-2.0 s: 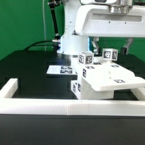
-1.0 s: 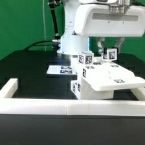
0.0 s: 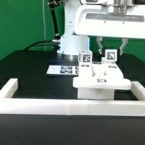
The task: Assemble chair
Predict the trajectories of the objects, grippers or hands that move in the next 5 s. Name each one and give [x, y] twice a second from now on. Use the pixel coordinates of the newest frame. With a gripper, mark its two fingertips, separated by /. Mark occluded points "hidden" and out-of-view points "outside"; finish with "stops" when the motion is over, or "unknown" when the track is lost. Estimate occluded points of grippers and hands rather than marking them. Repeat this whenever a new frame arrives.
white cube-shaped chair nut: [111, 55] [110, 56] [110, 56] [110, 56] [110, 56] [110, 56] [110, 56] [110, 56] [110, 56] [110, 56] [108, 56]
white chair assembly: [99, 76] [97, 76] [97, 76] [97, 76] [97, 76] [97, 76] [97, 76] [97, 76] [96, 76] [95, 76] [92, 76]
gripper: [105, 54]/[116, 54] [101, 53]/[120, 55] [100, 51]/[124, 52] [102, 51]/[125, 51] [105, 48]/[124, 48] [106, 48]/[120, 46] [105, 50]/[113, 48] [106, 54]/[114, 51] [107, 53]/[111, 52] [106, 53]/[111, 52] [102, 53]/[111, 52]

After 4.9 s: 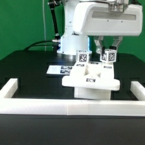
white cube-shaped chair nut: [108, 56] [107, 56] [107, 56] [106, 56] [106, 56] [107, 56] [109, 56] [110, 57] [111, 57] stops
white chair assembly: [93, 76] [91, 76] [90, 76] [90, 76] [90, 76] [91, 76] [92, 76] [93, 76] stops
gripper: [103, 53]/[111, 52] [101, 52]/[111, 53] [101, 52]/[112, 53] [101, 52]/[112, 53] [102, 52]/[113, 53] [105, 52]/[114, 54] [107, 52]/[114, 54] [109, 52]/[114, 54] [112, 53]/[115, 54] [109, 52]/[121, 54] [107, 52]/[124, 54]

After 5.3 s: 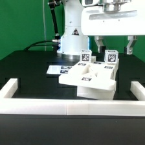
white cube-shaped chair nut: [111, 57] [111, 57] [112, 57] [112, 57] [111, 57] [111, 57] [111, 57] [112, 57] [113, 57] [115, 58] [115, 58]
gripper: [104, 52]/[126, 53] [103, 52]/[127, 53] [100, 53]/[125, 53] [107, 53]/[117, 53] [106, 53]/[117, 53] [107, 53]/[117, 54] [107, 53]/[117, 54] [109, 53]/[116, 54] [111, 53]/[116, 54] [112, 54]/[116, 54] [111, 53]/[121, 54]

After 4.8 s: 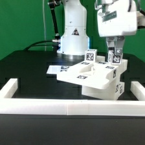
white chair assembly: [96, 75] [96, 75] [96, 75] [96, 75] [96, 75] [96, 75] [96, 75] [96, 75] [98, 74] [99, 74] [99, 74]
gripper: [113, 54]/[117, 54] [108, 53]/[123, 54] [106, 54]/[127, 54] [108, 54]/[133, 54] [104, 54]/[130, 54] [101, 54]/[126, 54] [108, 54]/[119, 54] [108, 54]/[119, 54] [110, 54]/[121, 54] [112, 54]/[120, 54] [113, 55]/[120, 55]

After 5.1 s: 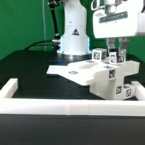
gripper: [114, 55]/[120, 55] [115, 55]/[122, 56] [108, 53]/[129, 53] [108, 54]/[132, 54] [108, 54]/[133, 54] [105, 54]/[130, 54] [112, 54]/[123, 54] [112, 54]/[123, 54] [114, 54]/[123, 54] [115, 54]/[123, 55] [112, 54]/[126, 55]

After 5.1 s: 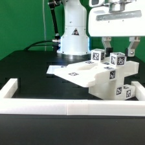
gripper: [110, 54]/[128, 55] [107, 52]/[132, 53] [109, 52]/[135, 53] [108, 52]/[134, 53] [107, 50]/[133, 50] [107, 52]/[132, 52] [106, 54]/[131, 55] [107, 54]/[131, 54] [109, 55]/[128, 55] [113, 55]/[124, 55] [113, 55]/[124, 55]

